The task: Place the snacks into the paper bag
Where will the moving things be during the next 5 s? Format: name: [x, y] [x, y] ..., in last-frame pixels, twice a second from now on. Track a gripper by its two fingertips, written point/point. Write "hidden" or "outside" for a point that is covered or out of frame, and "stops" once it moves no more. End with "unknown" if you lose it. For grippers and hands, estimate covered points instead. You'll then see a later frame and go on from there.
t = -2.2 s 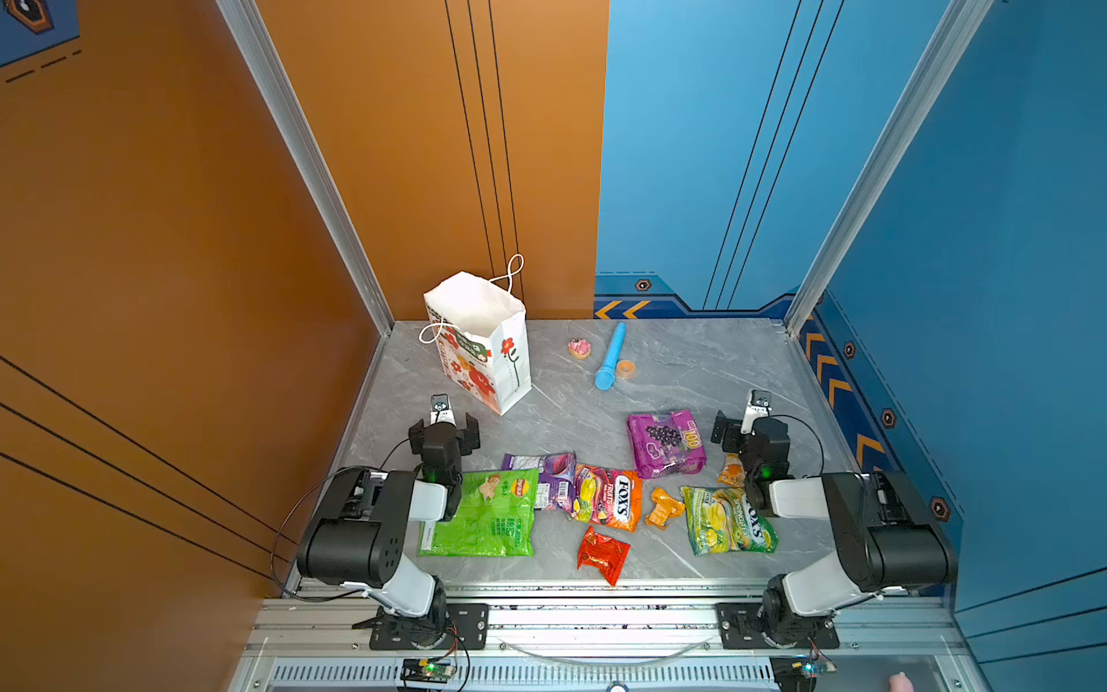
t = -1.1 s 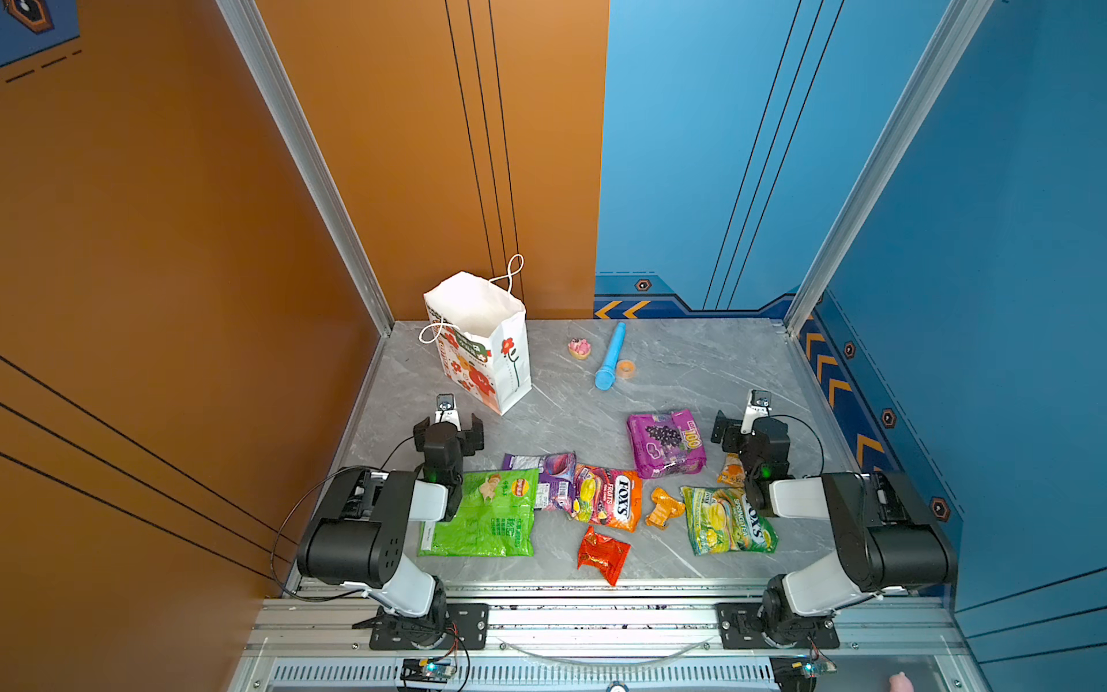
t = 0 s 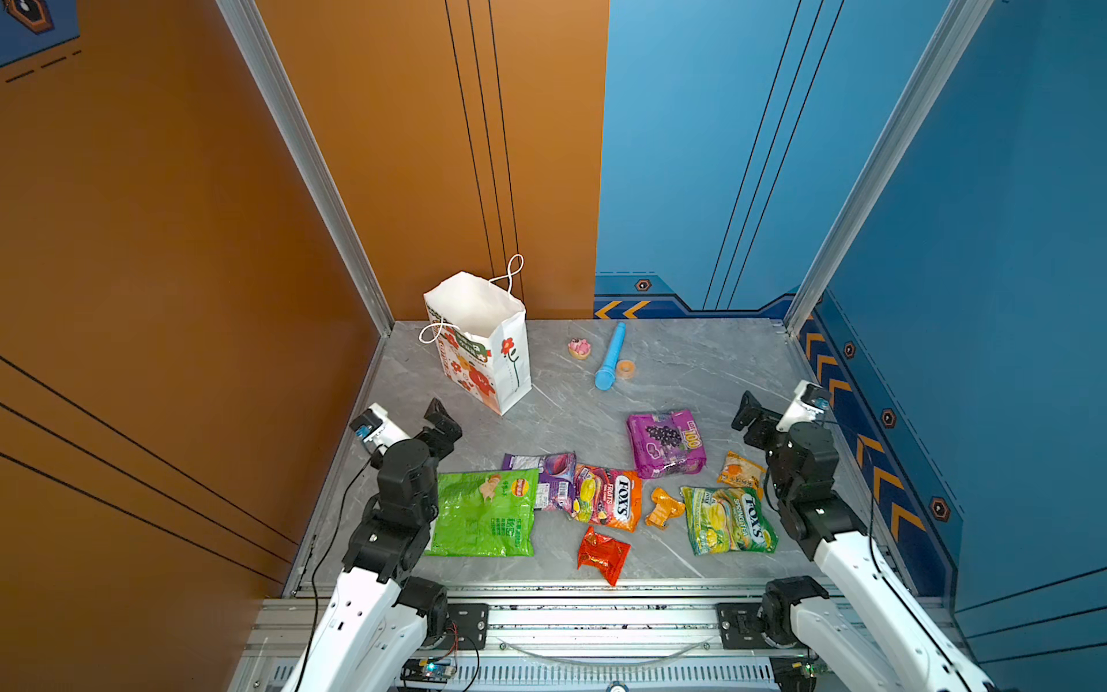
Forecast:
white floral paper bag: [479, 341] [479, 341] [479, 341] [481, 341] [484, 344] [480, 353] [474, 380] [470, 398] stops
robot's left gripper: [407, 427]/[443, 401] [440, 417]/[471, 388] [458, 357]/[488, 325] [458, 348]/[479, 324] [467, 350]/[473, 344] [459, 350]/[460, 350] [435, 386]/[435, 386] [443, 401]/[443, 401] stops
robot's right gripper: [746, 394]/[791, 411] [736, 425]/[772, 442] [729, 428]/[763, 446] [707, 435]/[743, 447] [700, 435]/[741, 445] [702, 435]/[744, 445] [696, 439]/[739, 447] [628, 450]/[668, 451] [547, 498]/[587, 499] [521, 511]/[553, 518] [512, 520]/[536, 528]

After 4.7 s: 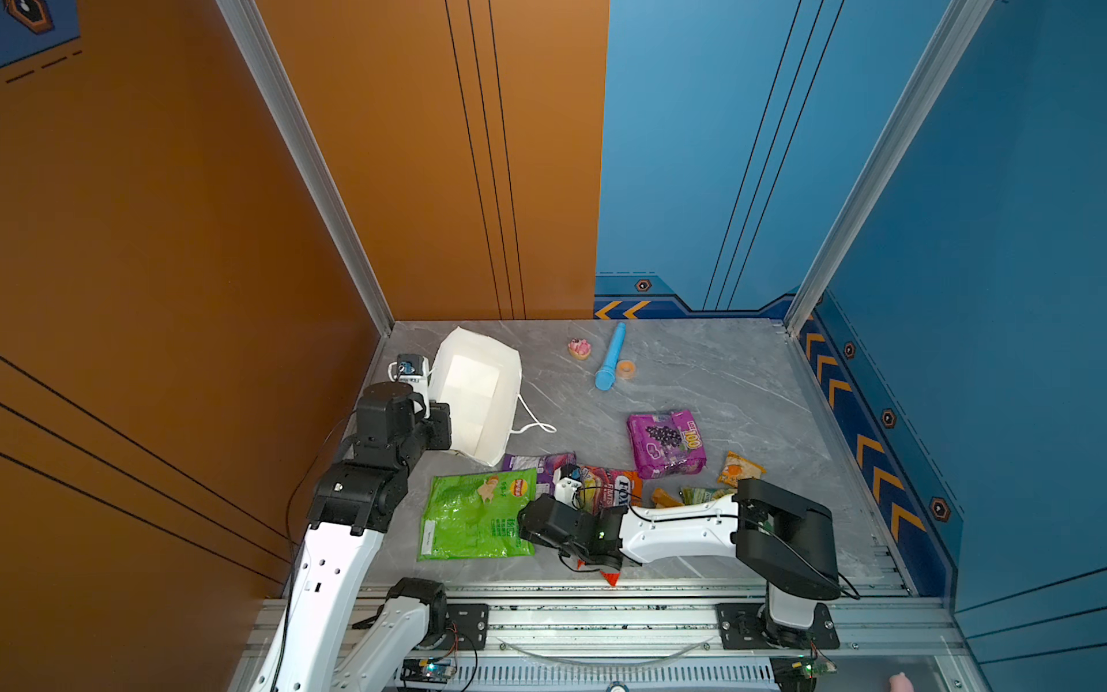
white floral paper bag: [474, 396] [475, 396] [473, 396] [466, 398] [472, 405] [489, 421] [503, 434] [507, 443] [507, 448] [504, 445] [498, 435]
large green snack bag: [479, 516] [479, 516] [485, 510] [522, 492] [568, 450] [591, 395] [578, 348] [523, 404] [512, 425] [511, 440] [509, 449]
robot's left gripper: [441, 402]/[441, 402] [442, 402]/[442, 402] [441, 404]/[441, 404] [435, 406]/[435, 406] [437, 405]/[438, 405] [449, 409]/[449, 409] [477, 428]/[478, 428] [479, 432]/[479, 432] [484, 432]/[484, 432] [482, 431]/[482, 431] [474, 424]/[474, 424]
robot's right gripper: [520, 515]/[547, 523] [510, 521]/[523, 527] [514, 519]/[515, 520] [526, 487]/[527, 487] [570, 417]/[571, 417] [619, 350]/[620, 349] [583, 317]/[584, 316] [522, 364]/[523, 363] [509, 391]/[510, 390] [506, 410]/[507, 409] [506, 422]/[507, 422]

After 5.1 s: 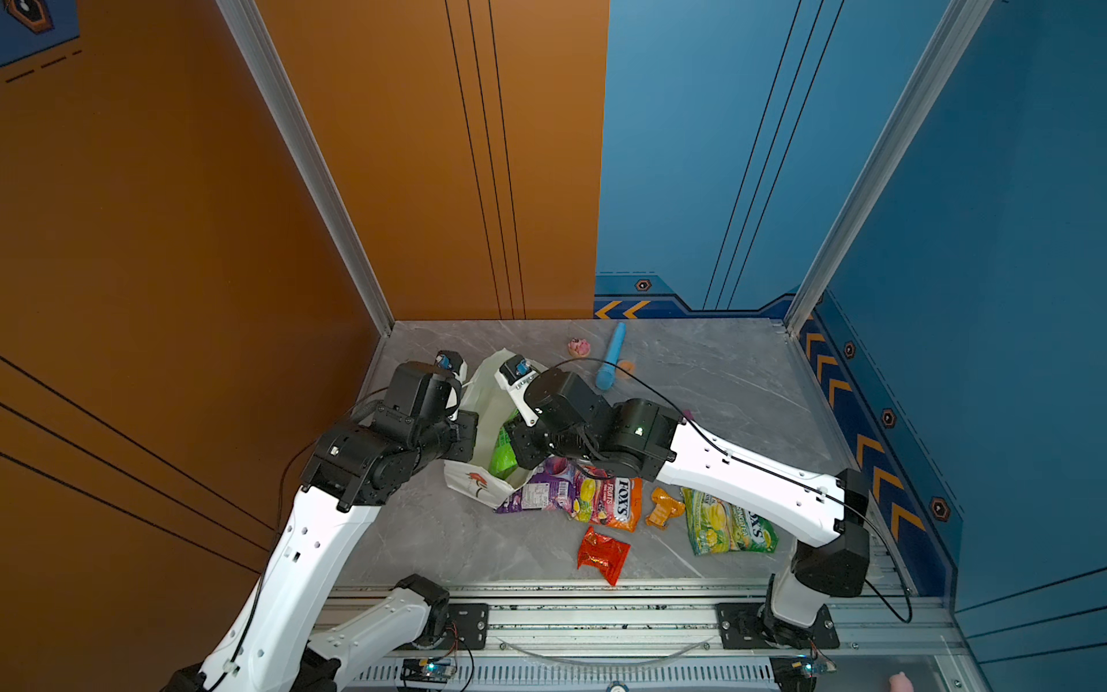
white floral paper bag: [495, 431] [482, 431] [478, 430] [479, 430] [478, 429] [473, 428] stops
large green snack bag: [509, 450] [504, 451] hidden hidden hidden [486, 408] [482, 408] stops
robot's left gripper: [471, 422]/[472, 423] [456, 422]/[457, 422] [449, 419]/[449, 419] [460, 419]/[460, 419] [452, 421]/[452, 421] [447, 423]/[447, 423] [440, 427]/[440, 427] stops
robot's right gripper: [507, 427]/[508, 426] [502, 436]/[503, 436] [505, 427]/[506, 427] [522, 400]/[522, 400] [500, 417]/[512, 413] [492, 427]/[515, 411] [580, 450]/[606, 434] [606, 452]/[633, 453] [618, 438]/[647, 436] [621, 452]/[648, 444] [638, 453]/[645, 449]

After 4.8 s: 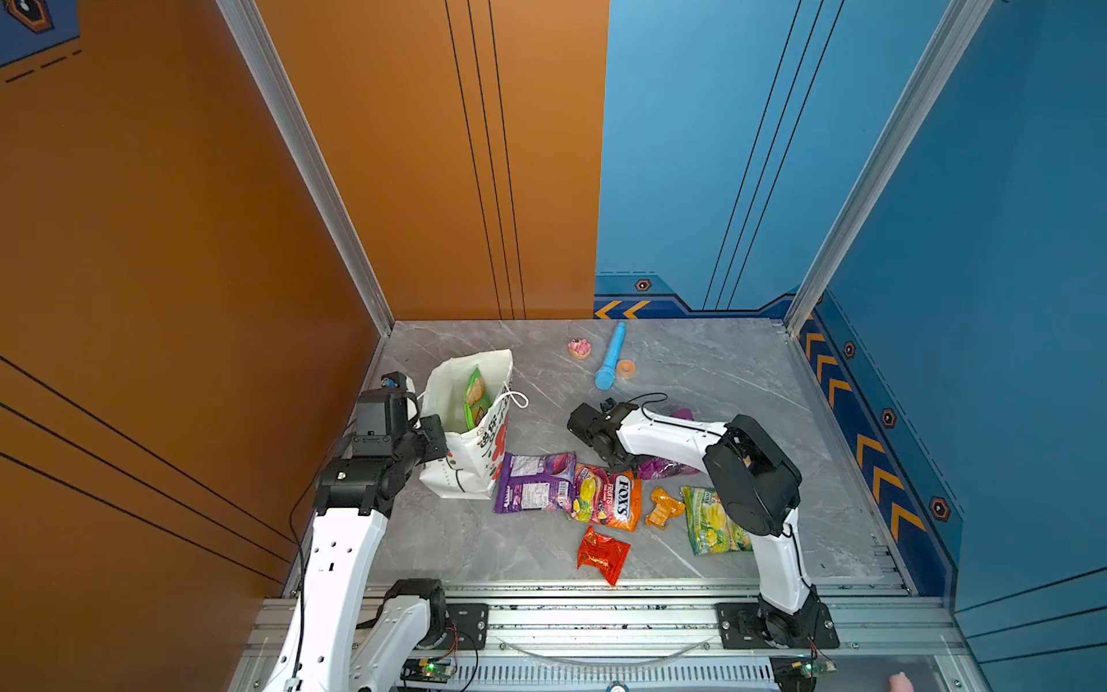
large green snack bag: [476, 405] [476, 405] [478, 405] [481, 406] [483, 414] [484, 427] [489, 434] [496, 438] [503, 444] [510, 449] [516, 450]
magenta grape snack bag: [666, 441] [663, 444] [646, 433] [618, 414] [592, 387] [566, 354] [536, 351] [505, 368] [495, 386] [494, 400] [502, 409]
robot's left gripper: [437, 427]/[437, 427] [437, 427]/[437, 427] [437, 427]/[437, 427] [439, 427]/[439, 427] [444, 425]/[444, 425] [440, 423]/[440, 423] [448, 410]/[448, 410] [457, 410]/[457, 410] stops
robot's right gripper: [633, 456]/[648, 448] [642, 450]/[643, 449] [624, 454]/[626, 453] [616, 419]/[618, 419] [605, 397]/[606, 397] [580, 351]/[581, 350] [550, 343]/[551, 343] [515, 367]/[515, 367] [499, 384]/[500, 384] [495, 397]/[496, 397] [510, 405]/[511, 405]

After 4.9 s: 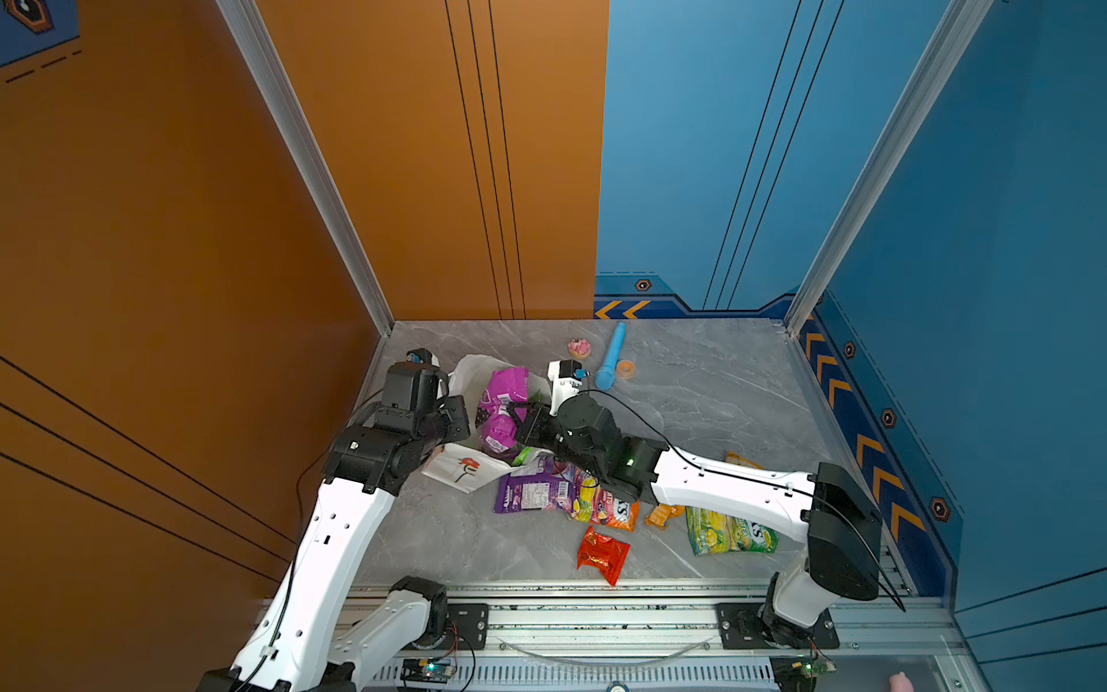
large green snack bag: [517, 450] [513, 453] [513, 455] [515, 457] [520, 453] [524, 448] [525, 447] [524, 450] [522, 453] [526, 431] [512, 419]
magenta grape snack bag: [503, 408] [497, 411] [495, 412] [496, 413] [498, 412] [496, 410] [494, 413] [495, 420] [495, 426] [493, 426] [481, 424]
robot's right gripper: [510, 405]/[511, 405] [499, 411]/[500, 411] [499, 408]/[500, 408] [492, 414]/[492, 414] [500, 410]/[501, 410] [501, 407]/[502, 407] [488, 408]/[489, 408] [492, 420]/[492, 420] [490, 416]/[498, 416] [500, 383]/[512, 382] [573, 420]/[594, 415]

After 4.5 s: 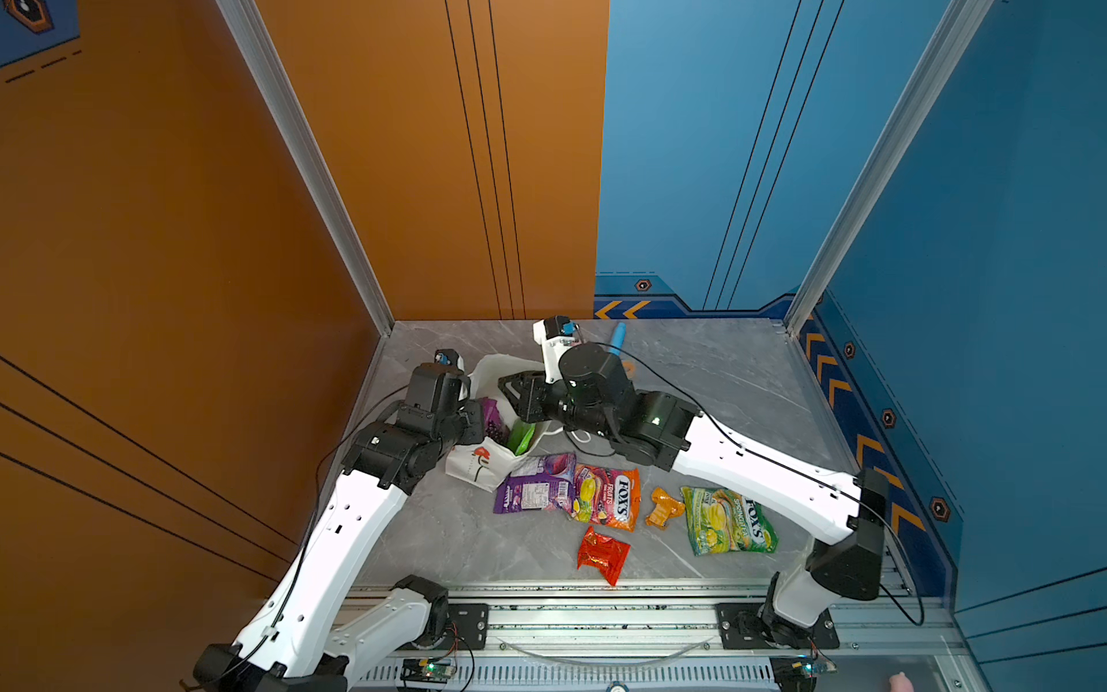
white floral paper bag: [495, 420] [485, 420] [475, 419] [467, 419] [467, 419] [467, 419] [467, 419] [463, 415] [462, 413] [478, 414] [498, 415]
large green snack bag: [526, 431] [512, 419] [497, 407] [486, 398] [486, 398] [485, 398] [484, 398] [477, 392] [474, 391] [491, 395] [513, 399]
magenta grape snack bag: [493, 426] [481, 424] [469, 423] [460, 422] [460, 422] [459, 421] [458, 420] [454, 418] [453, 417] [467, 415] [484, 413]
purple and white snack pack: [536, 481] [536, 481] [536, 481] [536, 481] [536, 481] [536, 481] [537, 480] [553, 470] [565, 470] [577, 459] [589, 444]
robot's left gripper: [475, 411]/[475, 411] [456, 415]/[456, 415] [452, 419]/[452, 419] [439, 420]/[439, 420] [439, 420]/[439, 420] [437, 420]/[437, 420] [437, 420]/[437, 420] [437, 420]/[437, 420] [437, 420]/[437, 420] [438, 419]/[438, 419] [467, 413]/[467, 413]
robot's right gripper: [500, 383]/[512, 382] [573, 420]/[594, 415] [592, 464]/[613, 465] [535, 482]/[563, 477] [554, 472]/[583, 466] [509, 508]/[533, 486] [509, 513]/[528, 486] [529, 494]/[533, 487] [551, 481]/[551, 481] [566, 465]/[566, 465] [588, 430]/[588, 430]

